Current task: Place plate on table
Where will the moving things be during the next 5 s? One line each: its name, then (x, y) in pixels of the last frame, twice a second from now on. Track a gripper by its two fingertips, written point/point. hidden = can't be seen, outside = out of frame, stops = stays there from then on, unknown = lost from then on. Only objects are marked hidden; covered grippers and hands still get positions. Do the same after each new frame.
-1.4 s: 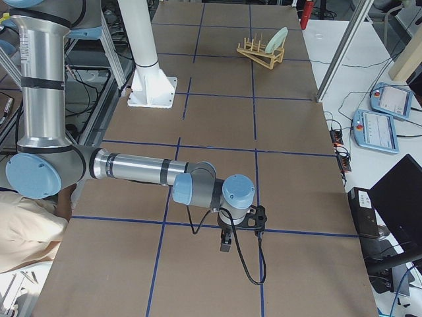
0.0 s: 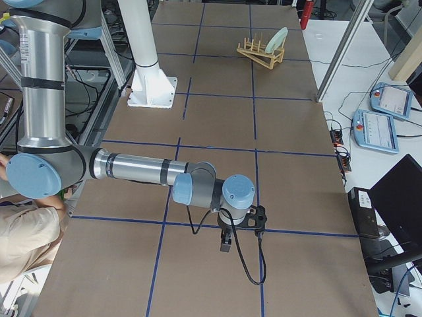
pale green plate: (276, 41) (276, 41) (276, 41) (276, 41) (276, 41) (277, 41) (277, 40) (278, 39) (280, 32) (279, 23) (265, 32)
right gripper: outside outside outside (267, 18)/(273, 14) (270, 27)/(277, 22) (274, 32)/(280, 28) (278, 30)/(283, 27) (282, 29)/(285, 27) (284, 19)/(287, 18) (284, 9)/(287, 8) (272, 21)/(274, 19)

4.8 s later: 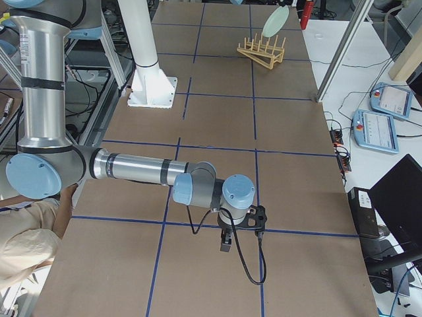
pale green plate: (276, 22) (255, 42) (236, 61) (230, 72) stops
right gripper: (282, 7)/(284, 6) (262, 35)/(264, 33) (243, 60)/(245, 57) (234, 66)/(236, 64) (245, 43)/(246, 39) (255, 19)/(256, 15) outside outside outside outside outside

